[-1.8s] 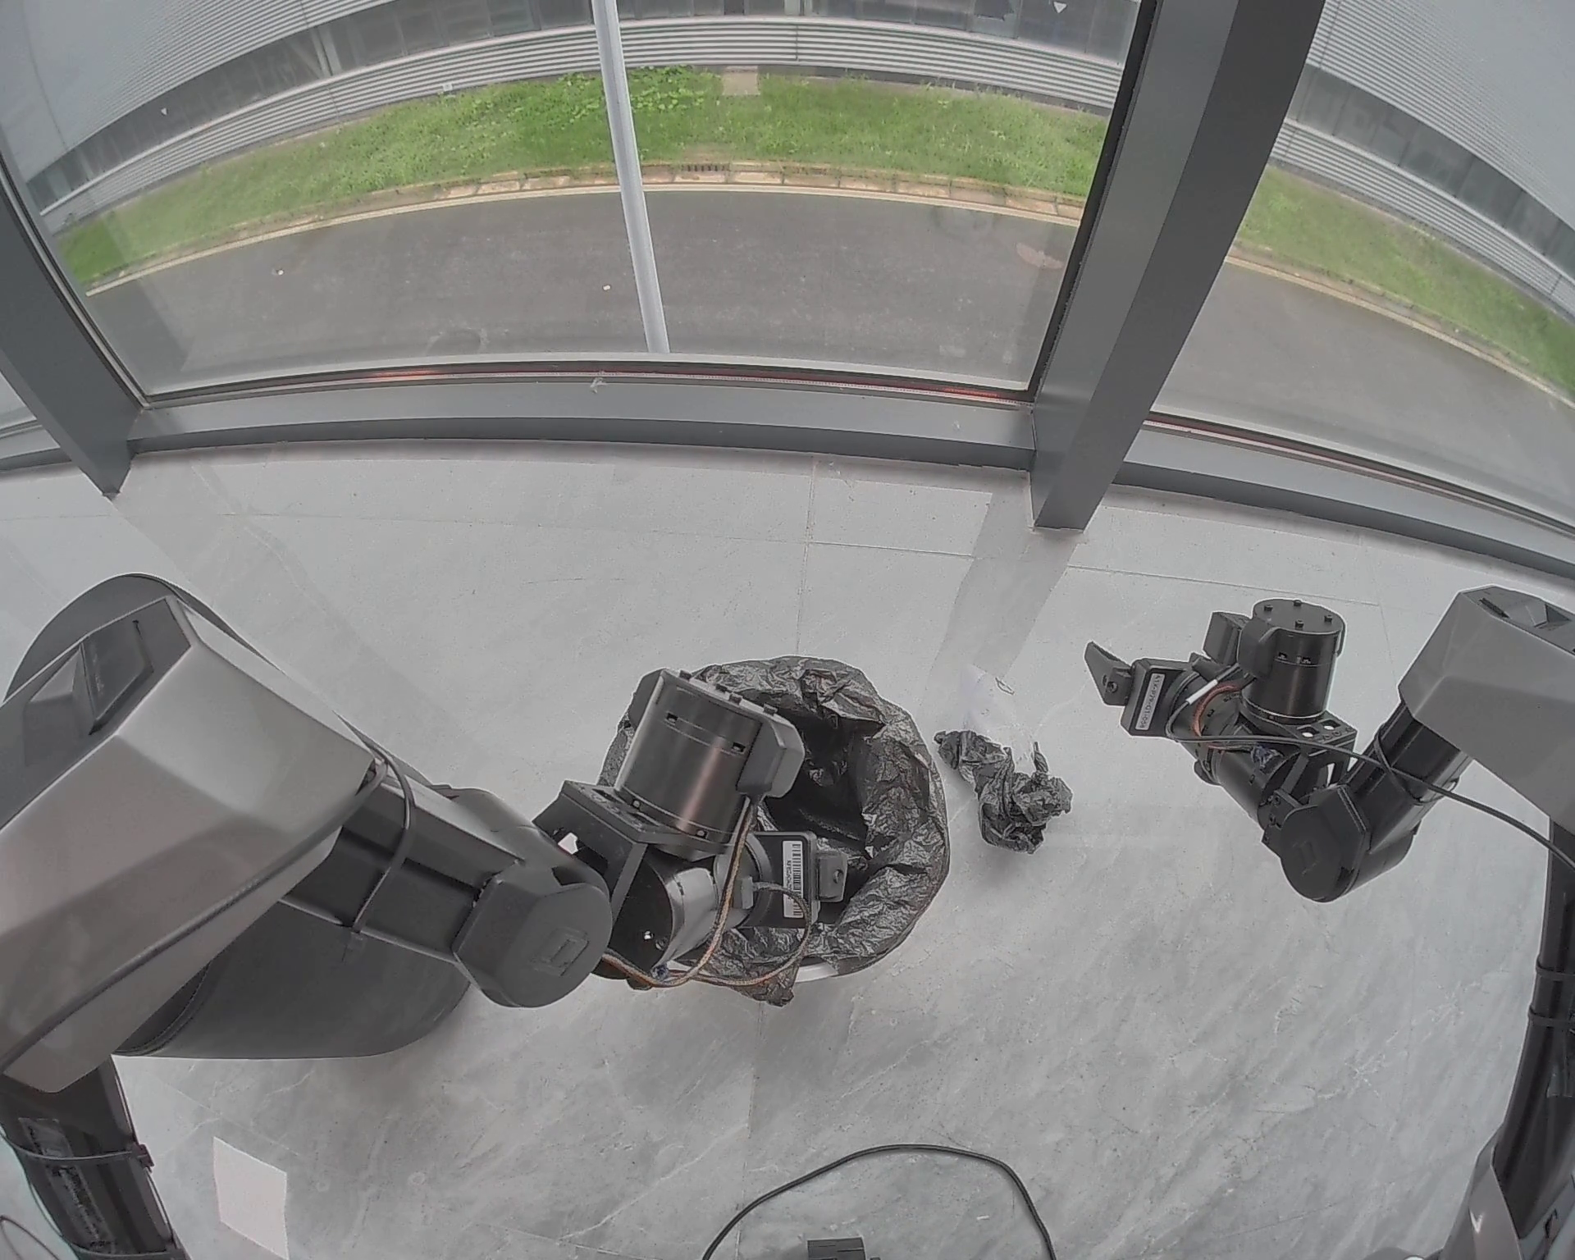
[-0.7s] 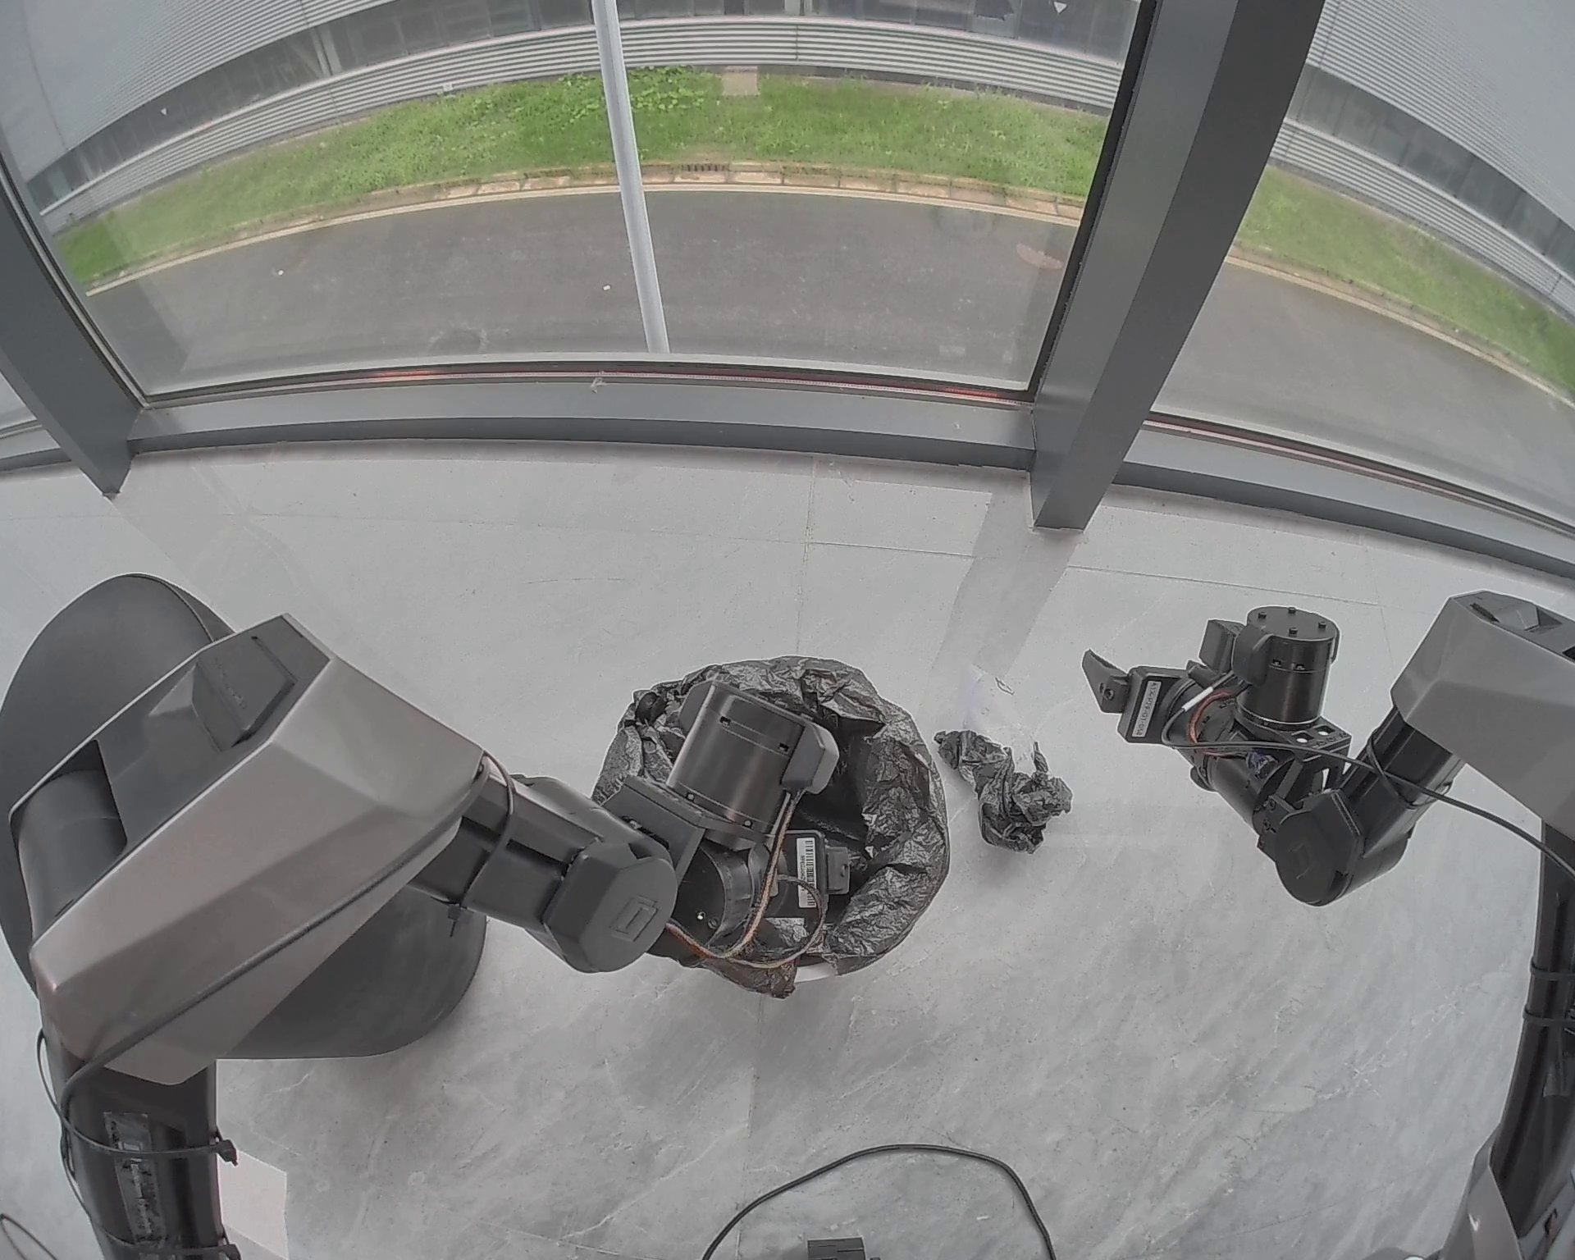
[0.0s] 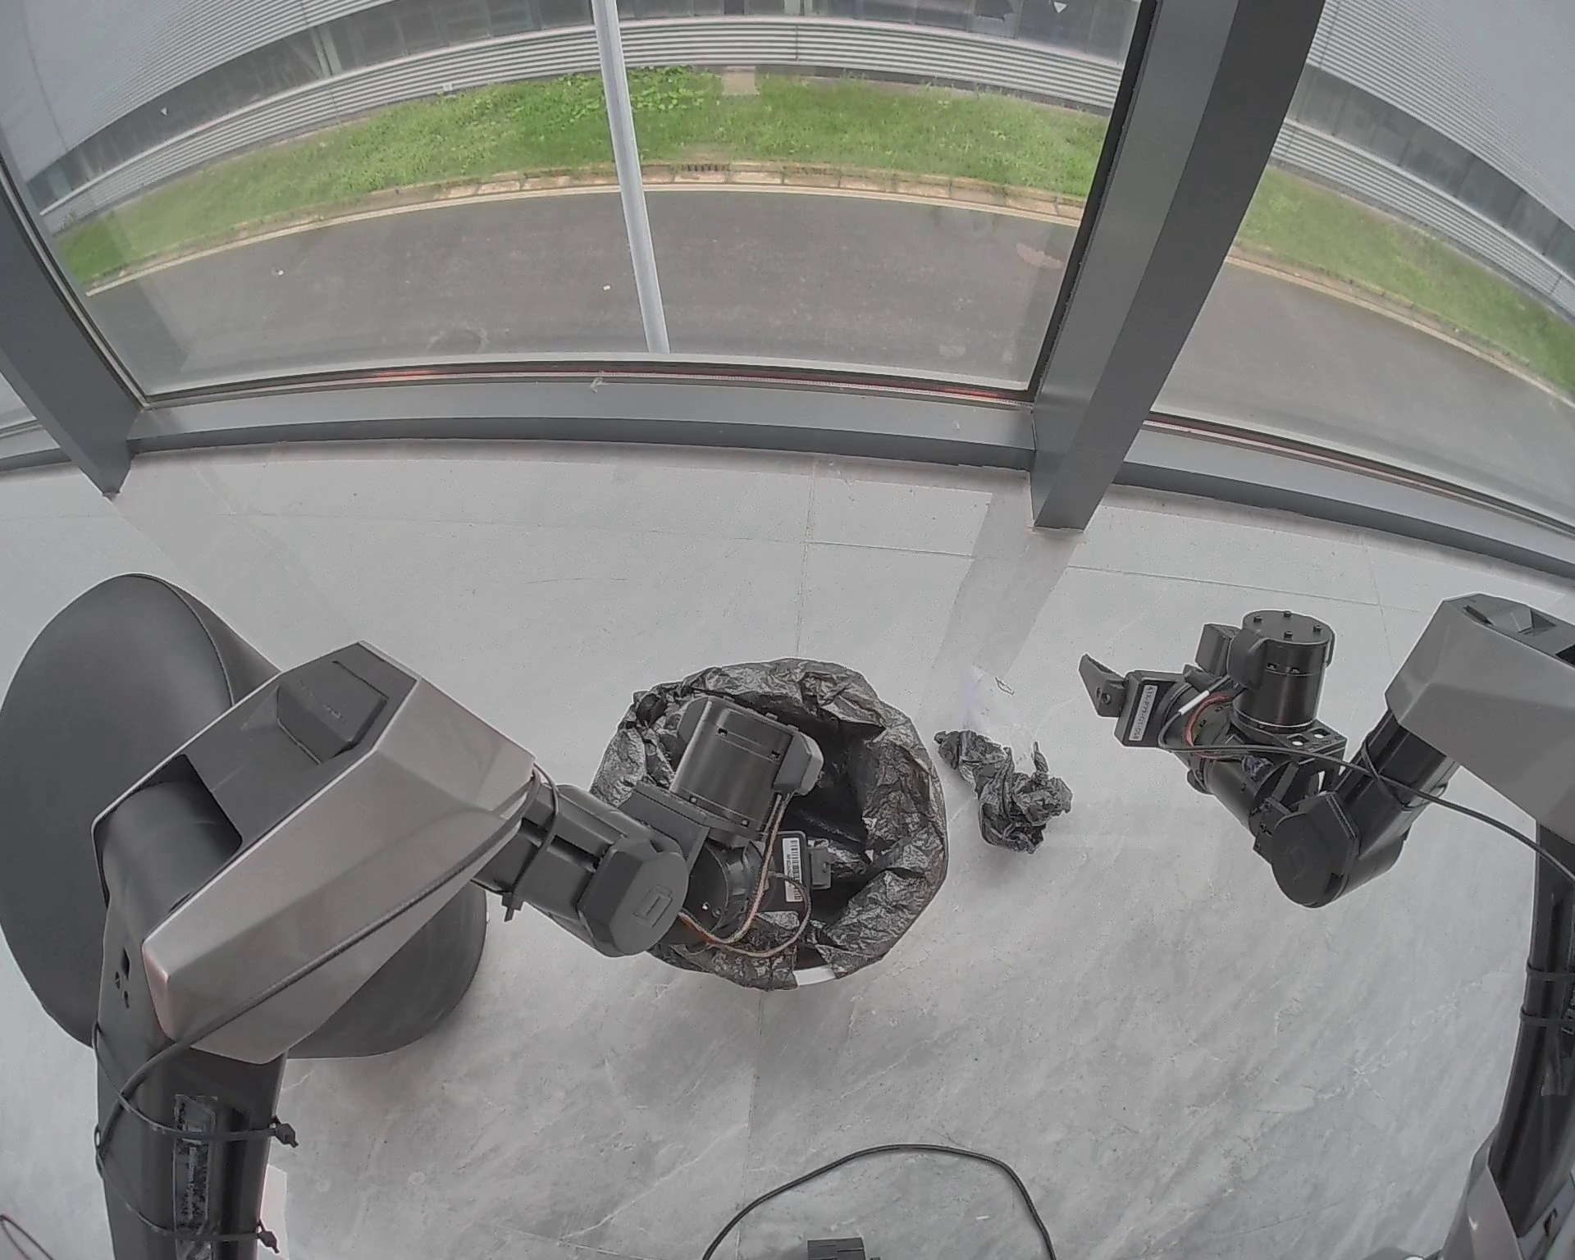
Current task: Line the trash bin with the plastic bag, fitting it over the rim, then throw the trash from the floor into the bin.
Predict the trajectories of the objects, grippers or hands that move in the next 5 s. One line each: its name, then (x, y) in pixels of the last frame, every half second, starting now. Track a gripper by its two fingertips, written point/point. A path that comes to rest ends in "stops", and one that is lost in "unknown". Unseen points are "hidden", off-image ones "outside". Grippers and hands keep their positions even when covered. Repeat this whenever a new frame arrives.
black plastic bin liner: (770, 822) (771, 822) (773, 822) (769, 821) (760, 818) (757, 817) (755, 817) (787, 823) (797, 822) (775, 845) (753, 870)
round trash bin: (775, 824) (775, 824) (775, 824) (771, 823) (762, 821) (760, 818) (758, 817) (789, 823) (799, 822) (778, 845) (756, 870)
crumpled black and white trash: (1007, 780) (1007, 780) (1007, 780) (1007, 780) (1007, 780) (1007, 780) (1003, 778) (1027, 784) (1036, 783) (1021, 801) (1007, 820)
left gripper: (829, 869)/(815, 854) (837, 845)/(820, 831) (854, 796)/(834, 787) (844, 765)/(825, 759) (802, 764)/(785, 757) (803, 729)/(787, 726) (706, 656)/(693, 652) (512, 627)/(502, 616) (479, 619)/(470, 606) stops
right gripper: (1083, 657)/(1189, 662) (1083, 657)/(1189, 662) (1083, 653)/(1189, 660) (1081, 635)/(1188, 645) (1078, 618)/(1186, 627) (1068, 622)/(1176, 628) (1039, 605)/(1143, 610) (982, 638)/(1085, 646) (978, 671)/(1081, 677) (976, 710)/(1075, 709) (967, 753)/(1062, 743)

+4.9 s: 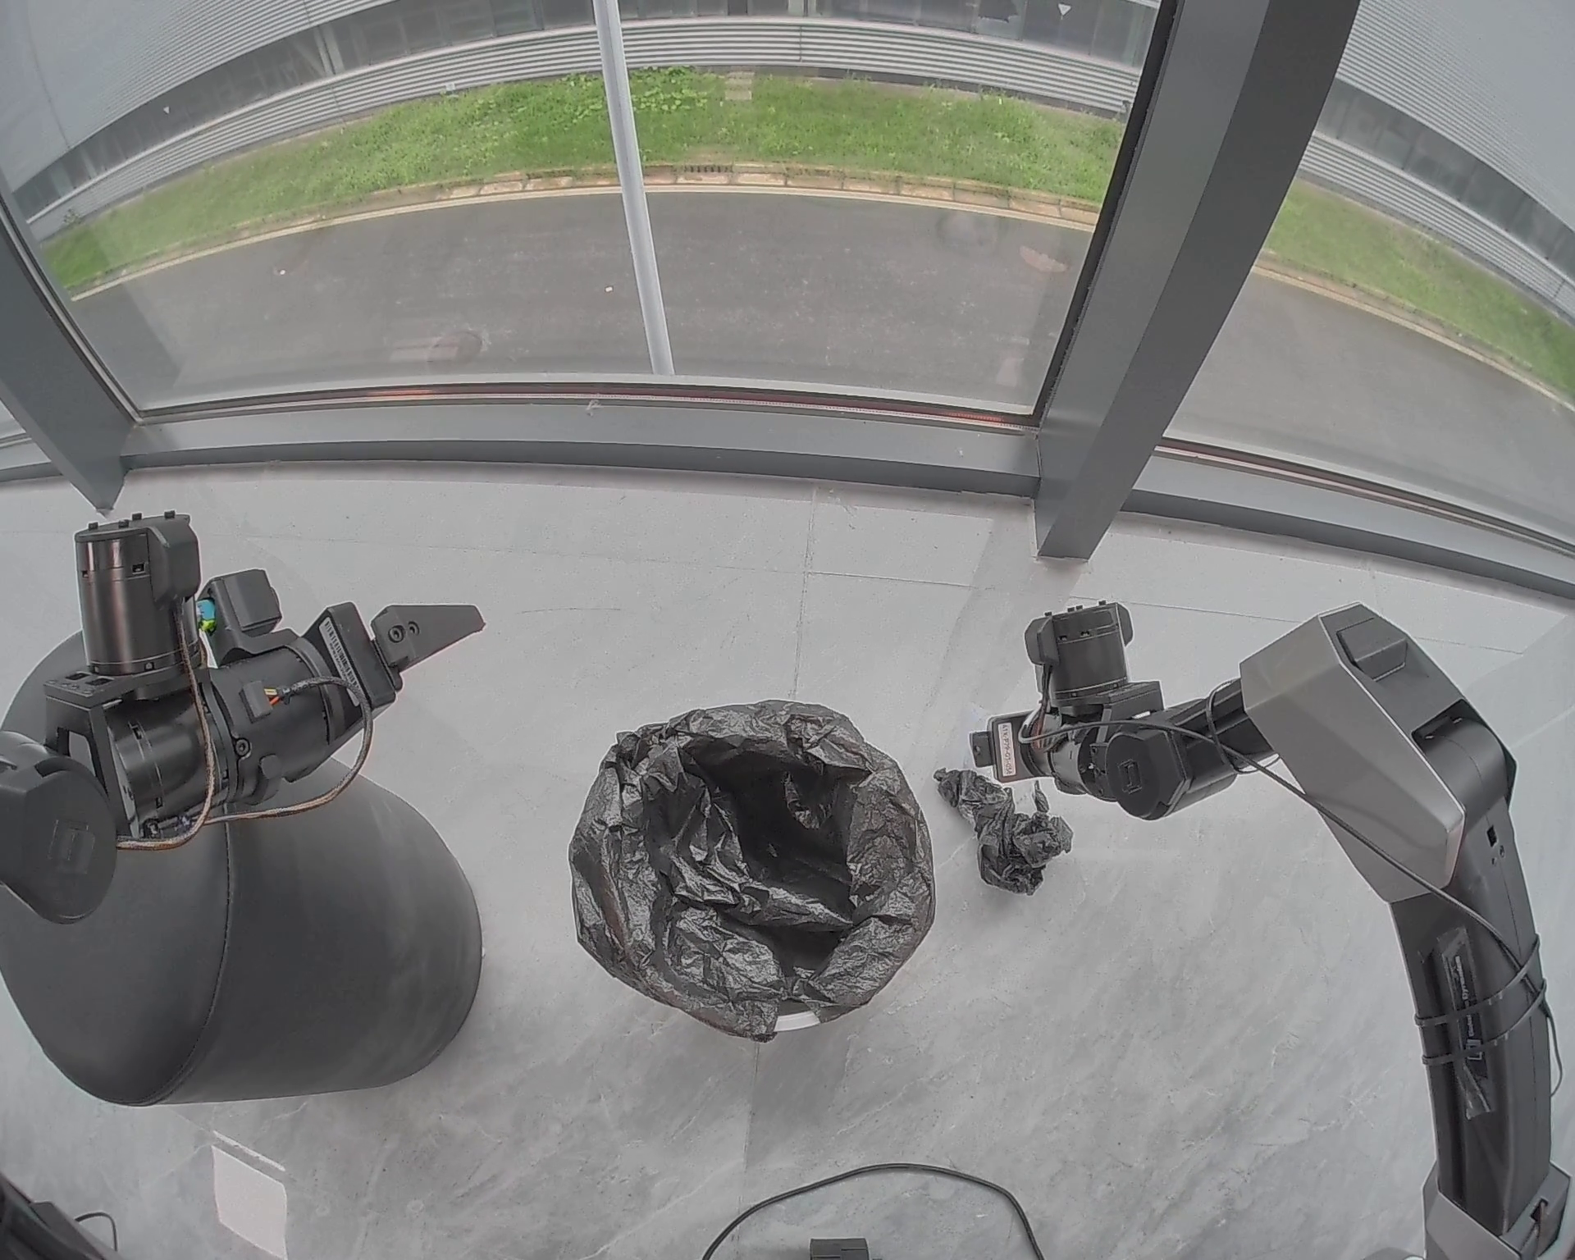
crumpled black and white trash: (1007, 820) (1007, 824) (1029, 834) (1066, 854) (1061, 858) (1076, 873) (1082, 896) (1089, 908) (1098, 918) stops
left gripper: (482, 623)/(475, 610) (490, 627)/(482, 615) (495, 640)/(485, 627) (502, 647)/(492, 635) (504, 649)/(496, 635) (502, 646)/(495, 633) (498, 637)/(489, 625) (499, 640)/(489, 627) (502, 647)/(492, 633) stops
right gripper: (972, 743)/(1068, 736) (948, 792)/(1039, 773) (970, 886)/(1056, 847) (999, 967)/(1080, 913) (1001, 910)/(1086, 876) (982, 873)/(1074, 843) (969, 851)/(1057, 805) (1013, 867)/(1094, 828) (1071, 893)/(1144, 866) (1065, 912)/(1131, 892) (1082, 909)/(1104, 900)

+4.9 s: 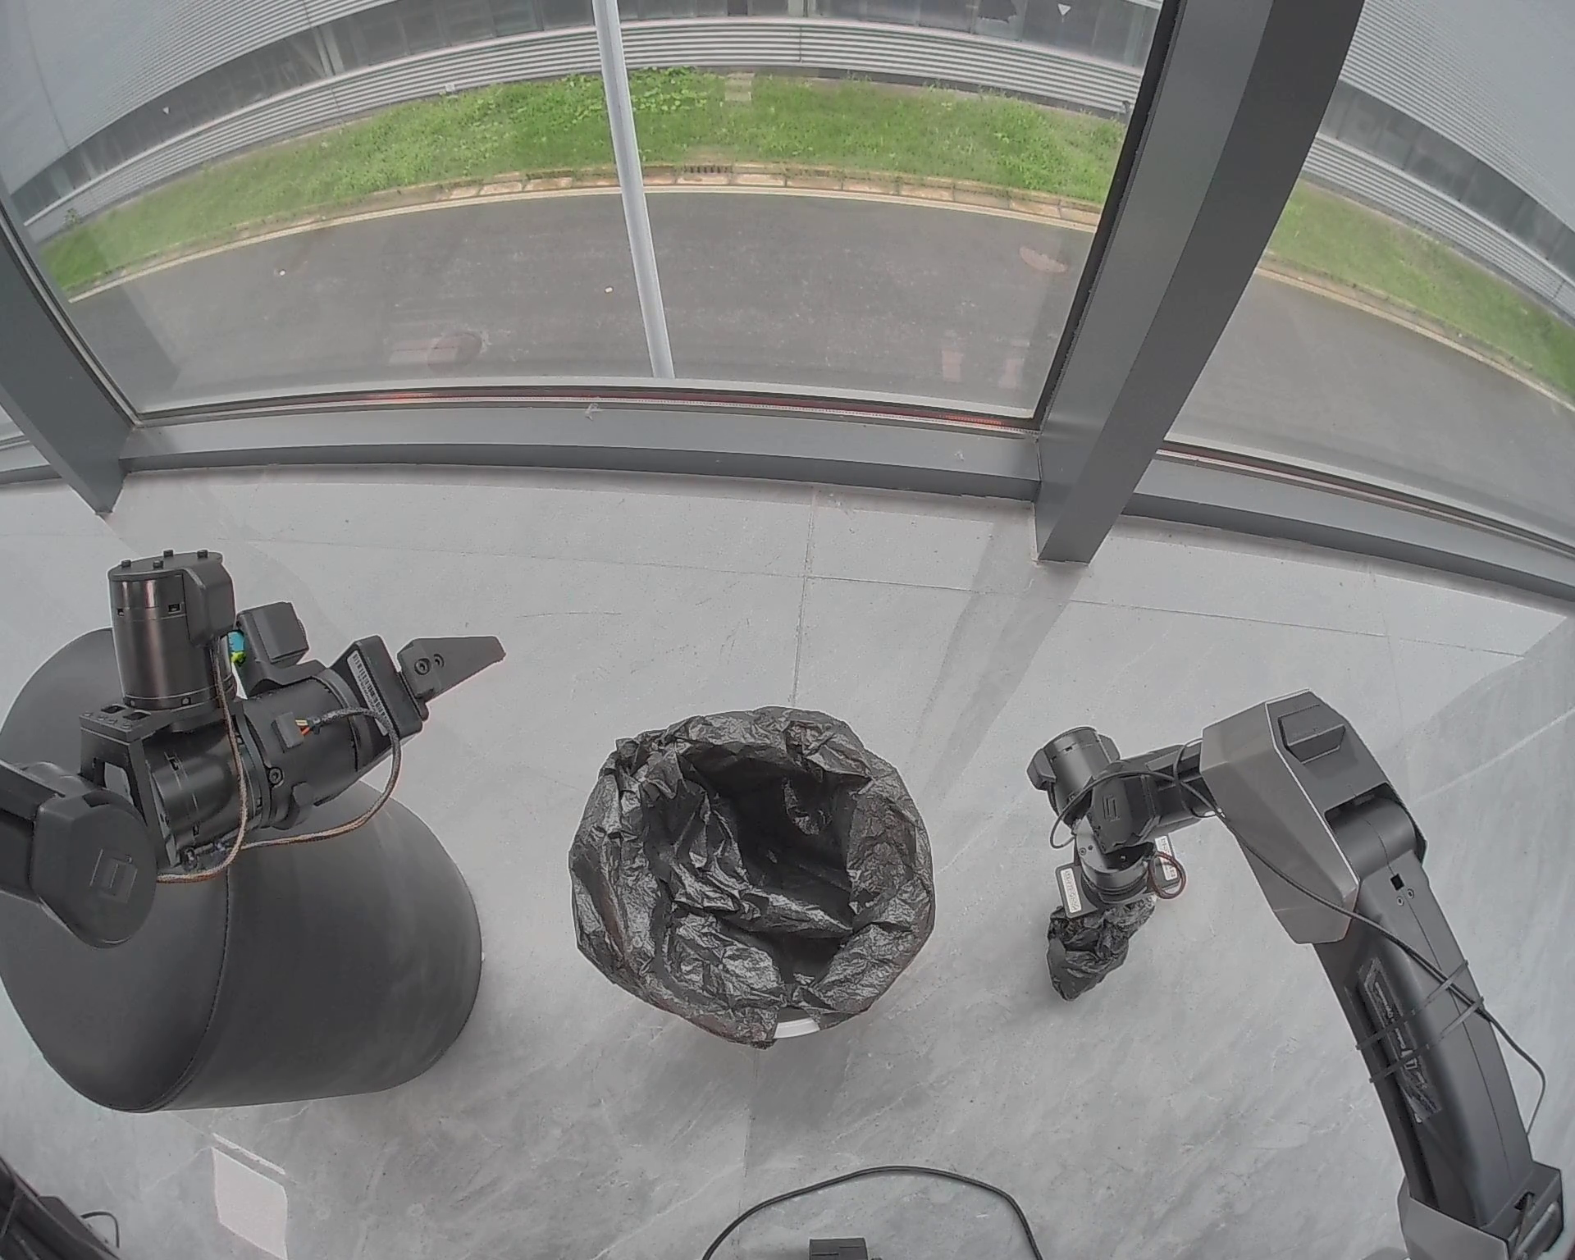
crumpled black and white trash: (1098, 925) (1090, 898) (973, 806) (908, 796) (890, 891) (819, 867) (784, 883) (752, 899) (744, 901) (758, 887) (765, 887)
left gripper: (504, 655)/(497, 642) (502, 652)/(495, 637) (490, 628)/(482, 615) (494, 630)/(484, 615) (504, 643)/(495, 628) (514, 658)/(507, 643) (523, 668)/(515, 654) (525, 670)/(518, 657) (529, 675)/(521, 660) (536, 684)/(529, 669) (546, 693)/(538, 679)
right gripper: (1083, 916)/(1105, 906) (1078, 884)/(1098, 876) (959, 795)/(979, 784) (894, 775)/(915, 764) (893, 845)/(913, 844) (835, 826)/(855, 828) (796, 850)/(817, 852) (744, 850)/(815, 854) (683, 852)/(827, 853) (668, 889)/(806, 879) (688, 919)/(814, 903)

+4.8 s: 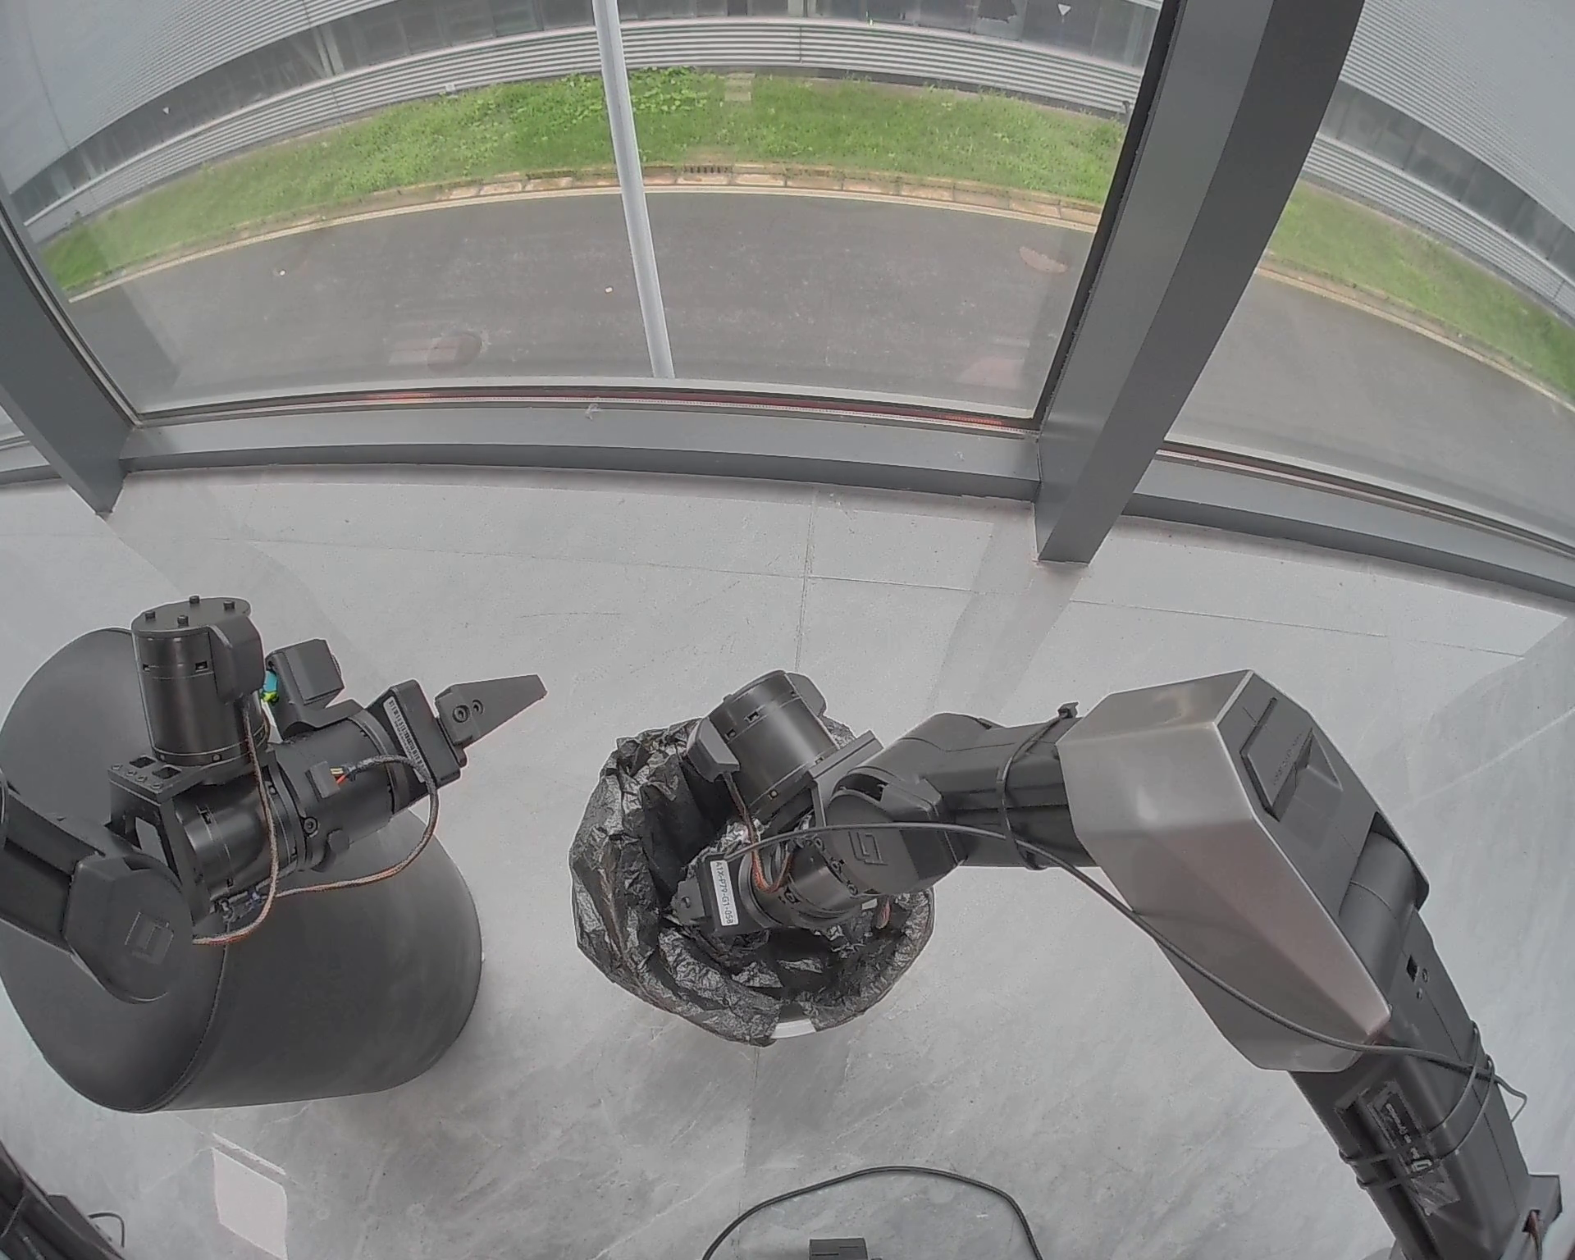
left gripper: (544, 691)/(536, 677) (549, 696)/(541, 682) (551, 700)/(543, 685) (547, 684)/(539, 669) (526, 659)/(517, 642) (395, 746)/(376, 733) (197, 906)/(162, 901) (160, 1014)/(109, 995) (123, 1123)/(56, 1089) (121, 1153)/(38, 1112) (143, 1132)/(45, 1086)
right gripper: (677, 913)/(807, 898) (704, 928)/(824, 911) (699, 924)/(823, 907) (701, 911)/(837, 882) (958, 940)/(1099, 868) outside outside outside (1563, 989)/(1573, 984) (1545, 1004)/(1573, 985) (1514, 1027)/(1573, 987)

